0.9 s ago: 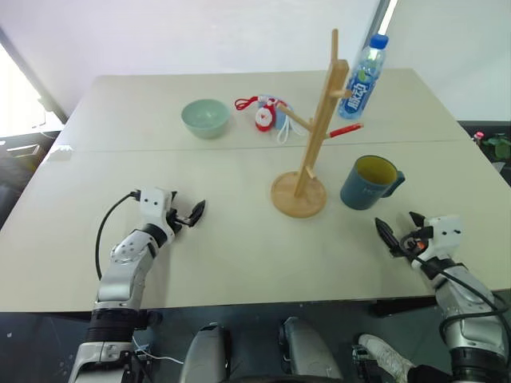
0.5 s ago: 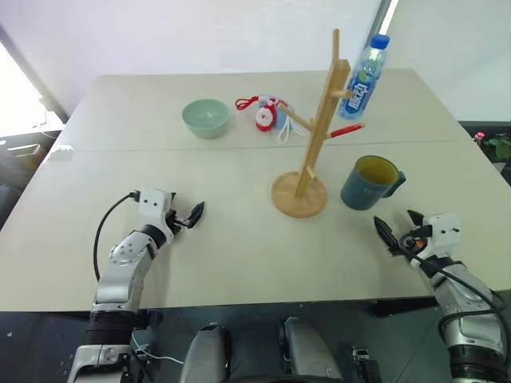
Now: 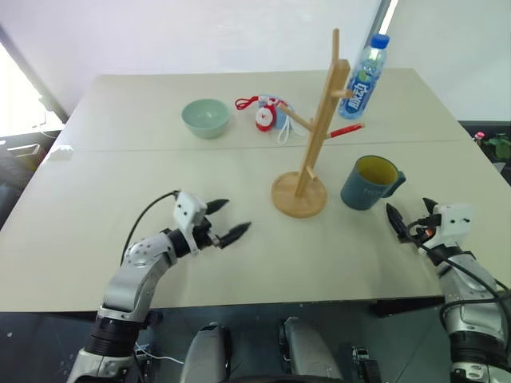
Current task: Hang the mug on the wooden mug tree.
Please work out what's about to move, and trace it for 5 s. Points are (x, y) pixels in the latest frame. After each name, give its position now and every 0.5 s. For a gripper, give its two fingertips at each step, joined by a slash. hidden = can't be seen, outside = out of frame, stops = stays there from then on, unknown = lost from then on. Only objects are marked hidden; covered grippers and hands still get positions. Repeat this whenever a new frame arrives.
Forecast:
blue mug with yellow interior: (371, 183) (371, 183) (365, 180) (370, 181) (365, 200) (361, 172) (355, 155) (346, 152) (346, 160) stops
left gripper: (229, 200)/(252, 223) (256, 211)/(275, 242) (257, 211)/(276, 242) (257, 210)/(276, 240) (256, 209)/(275, 238) (250, 190)/(270, 218) (248, 173)/(268, 202) (253, 164)/(274, 195) (257, 165)/(277, 198) (238, 163)/(262, 188) (210, 170)/(237, 186)
right gripper: (387, 203)/(423, 198) (387, 191)/(421, 180) (375, 184)/(407, 176) (381, 183)/(391, 179) (383, 184)/(387, 181) (379, 148)/(383, 144) (369, 128)/(372, 124) (357, 125)/(359, 120) (355, 138)/(356, 120) (384, 145)/(402, 125) (378, 184)/(399, 171)

